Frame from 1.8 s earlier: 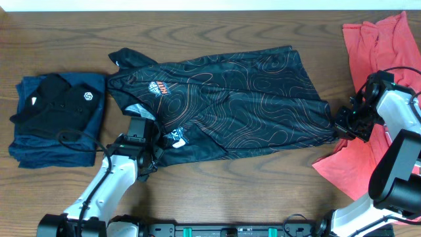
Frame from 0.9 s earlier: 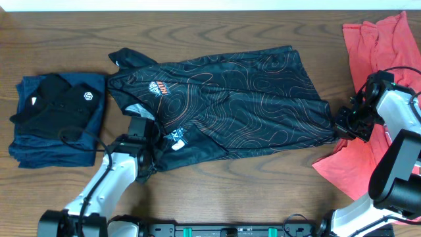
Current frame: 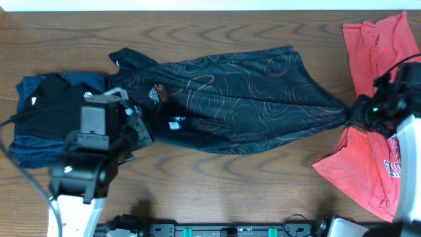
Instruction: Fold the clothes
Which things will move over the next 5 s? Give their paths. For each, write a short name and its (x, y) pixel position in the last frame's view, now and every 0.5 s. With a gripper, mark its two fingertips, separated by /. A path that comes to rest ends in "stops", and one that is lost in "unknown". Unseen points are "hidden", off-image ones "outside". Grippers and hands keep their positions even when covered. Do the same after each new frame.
black patterned T-shirt: (223, 103) (222, 99) (231, 80) (227, 42) (232, 27) (243, 60) (237, 105) (237, 105) (236, 102) stops
robot's left gripper: (141, 120)/(142, 120) (88, 94)/(89, 94) (94, 56)/(95, 56) outside outside (140, 99)/(141, 99) (152, 161)/(152, 161) (152, 139)/(152, 138) (152, 120)/(152, 120) stops
robot's right gripper: (355, 115)/(355, 115) (398, 81)/(398, 81) (404, 47)/(404, 47) outside outside (378, 90)/(378, 90) (359, 137)/(359, 137) (361, 124)/(361, 124) (360, 104)/(360, 104) (352, 98)/(352, 98) (349, 99)/(349, 99)

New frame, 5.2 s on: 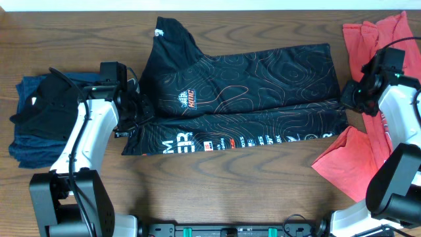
robot's left gripper: (149, 118)/(150, 118) (143, 124)/(154, 119) (144, 134)/(155, 129) (146, 141)/(157, 136) stops
robot's right gripper: (347, 102)/(347, 102) (341, 99)/(354, 105) (338, 115)/(353, 122) (339, 116)/(350, 121) (339, 115)/(346, 119) (338, 113)/(348, 118) (337, 115)/(346, 120) (341, 115)/(341, 115) (338, 90)/(342, 92) (337, 99)/(342, 102) (336, 92)/(345, 97)

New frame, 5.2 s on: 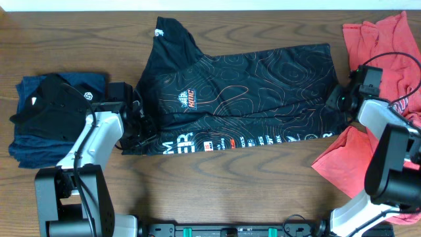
robot's left gripper: (146, 142)/(157, 137) (146, 142)/(157, 137) (146, 142)/(157, 137) (146, 141)/(157, 137) (142, 126)/(158, 120) (181, 110)/(198, 109) (194, 116)/(210, 116) (199, 117)/(208, 117) (202, 118)/(212, 121) (197, 116)/(205, 118) (203, 116)/(206, 118)
robot's right gripper: (330, 97)/(338, 102) (334, 97)/(335, 98) (344, 88)/(344, 88) (340, 85)/(347, 91) (341, 105)/(350, 112) (326, 119)/(336, 125) stops

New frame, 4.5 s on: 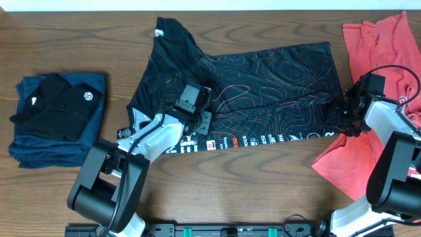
black patterned T-shirt: (234, 99) (234, 99) (234, 99) (234, 99) (235, 100) (237, 103) (234, 109) (230, 115) stops
robot's left gripper: (197, 116)/(205, 118) (203, 116)/(206, 118) (200, 107)/(201, 107) (174, 101)/(190, 103) (162, 124)/(179, 127) (146, 135)/(164, 134) (141, 145)/(159, 141) (132, 165)/(149, 159) (123, 157)/(148, 147) (129, 106)/(159, 98) (126, 67)/(155, 61)
robot's right gripper: (325, 121)/(336, 127) (325, 121)/(336, 127) (325, 121)/(336, 127) (325, 122)/(336, 127) (327, 127)/(338, 133) (334, 141)/(346, 148) (335, 149)/(348, 156) (335, 155)/(348, 162) (347, 122)/(366, 134) (328, 94)/(355, 105) (321, 91)/(350, 99)

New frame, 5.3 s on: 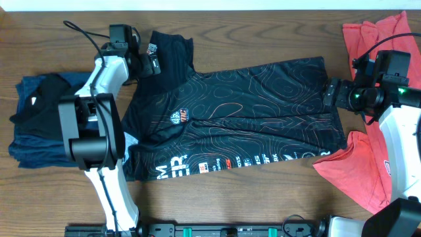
black patterned T-shirt: (228, 117) (228, 117) (228, 117) (228, 117) (228, 117) (228, 117) (228, 119) (229, 125) (231, 139) stops
robot's left gripper: (130, 73)/(156, 67) (141, 71)/(157, 67) (156, 70)/(156, 70) (153, 75)/(154, 75) (153, 77)/(154, 76) (153, 78)/(153, 78) (148, 80)/(149, 79) (140, 89)/(140, 89) (139, 120)/(140, 120) (147, 143)/(148, 143) (144, 154)/(152, 153)
robot's right gripper: (322, 91)/(351, 100) (322, 92)/(351, 100) (322, 91)/(351, 99) (313, 64)/(341, 69) (303, 60)/(329, 63) (316, 64)/(318, 64) (325, 65)/(325, 65) (334, 75)/(335, 75) (338, 112)/(338, 112) (344, 121)/(344, 121) (346, 123)/(346, 123)

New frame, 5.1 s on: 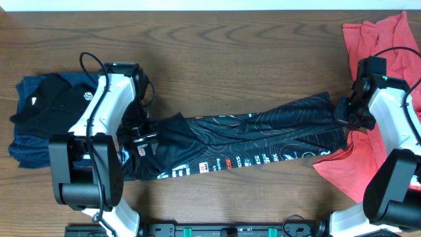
robot's left gripper: (140, 156)/(154, 153) (144, 148)/(157, 145) (167, 117)/(180, 112) (171, 119)/(184, 114) (176, 121)/(177, 120) (193, 132)/(193, 132) (210, 139)/(211, 139) (202, 135)/(220, 136) (190, 141)/(208, 142) (175, 132)/(193, 130) (122, 124)/(143, 114)
robot's right gripper: (347, 123)/(347, 123) (344, 122)/(350, 124) (343, 122)/(350, 124) (343, 122)/(350, 124) (343, 122)/(350, 124) (343, 122)/(350, 124) (343, 122)/(350, 124) (340, 123)/(350, 126) (334, 112)/(354, 115) (332, 118)/(353, 119) (329, 122)/(349, 123)

